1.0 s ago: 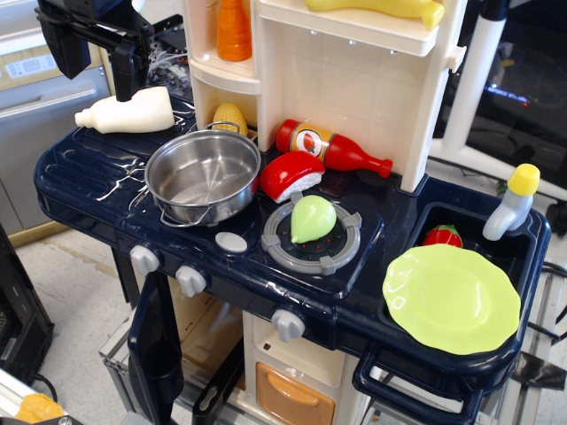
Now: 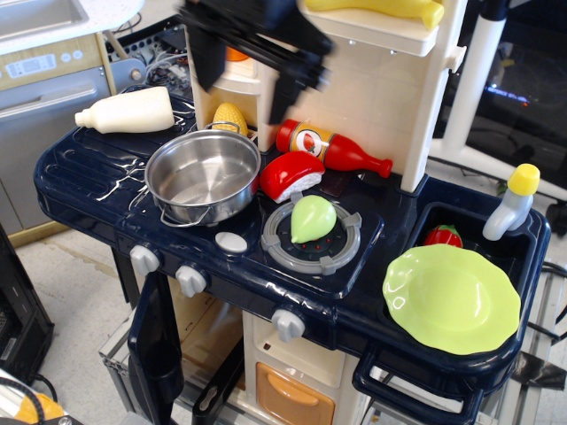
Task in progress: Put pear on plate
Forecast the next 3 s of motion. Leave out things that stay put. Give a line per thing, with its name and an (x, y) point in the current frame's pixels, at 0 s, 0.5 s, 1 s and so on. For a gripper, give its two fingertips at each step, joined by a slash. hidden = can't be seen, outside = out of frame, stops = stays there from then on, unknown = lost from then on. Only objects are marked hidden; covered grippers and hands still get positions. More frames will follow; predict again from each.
light green toy pear: (313, 219) (313, 219) (313, 219) (325, 219) (389, 223) (433, 250) (437, 280)
lime green plate: (451, 299) (451, 299) (451, 299) (451, 299) (451, 299) (457, 302) (467, 307)
black robot gripper: (206, 89)/(276, 123) (247, 160)/(312, 190) (273, 206)/(336, 236) (291, 230)/(349, 254) (353, 232)/(415, 257) (395, 264)/(462, 288) (400, 295)/(475, 320)

